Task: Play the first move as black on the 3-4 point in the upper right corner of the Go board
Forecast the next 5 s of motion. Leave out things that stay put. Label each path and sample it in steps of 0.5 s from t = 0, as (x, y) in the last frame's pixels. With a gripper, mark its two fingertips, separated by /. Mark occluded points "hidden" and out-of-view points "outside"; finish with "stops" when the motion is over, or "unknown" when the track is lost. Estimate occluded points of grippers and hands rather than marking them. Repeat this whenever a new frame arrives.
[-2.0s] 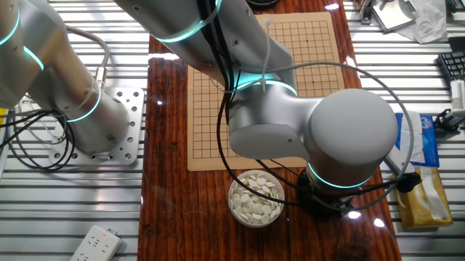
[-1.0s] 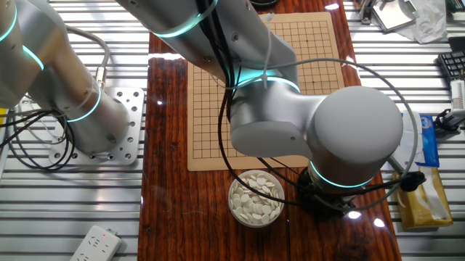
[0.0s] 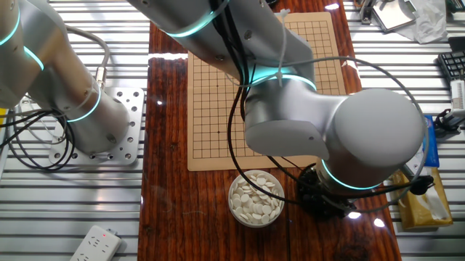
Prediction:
gripper: (321, 196)/(327, 205) (320, 196)/(326, 205) (320, 196)/(326, 205) (320, 196)/(326, 205) (321, 195)/(327, 204) (326, 175)/(330, 183) (326, 175)/(330, 183) (324, 178)/(328, 185) (321, 183)/(326, 190) (318, 186)/(323, 193) (317, 188)/(322, 196)

